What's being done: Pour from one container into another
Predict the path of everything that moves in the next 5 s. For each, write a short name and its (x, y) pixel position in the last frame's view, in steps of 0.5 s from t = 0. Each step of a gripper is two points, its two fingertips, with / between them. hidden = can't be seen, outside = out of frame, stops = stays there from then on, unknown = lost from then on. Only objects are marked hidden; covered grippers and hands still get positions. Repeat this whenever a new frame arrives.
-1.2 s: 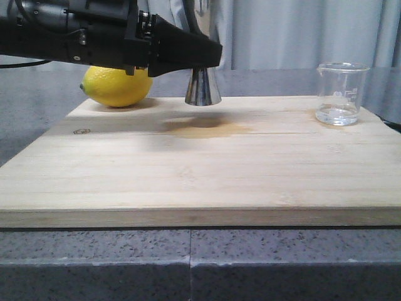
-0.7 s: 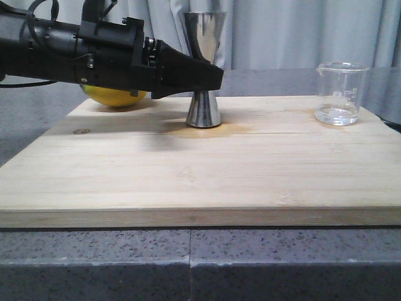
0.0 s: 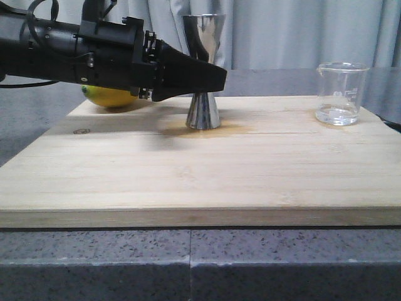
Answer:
robot's left gripper: (217, 75)/(226, 81) (201, 55)/(213, 60) (139, 26)/(147, 33) outside outside stops

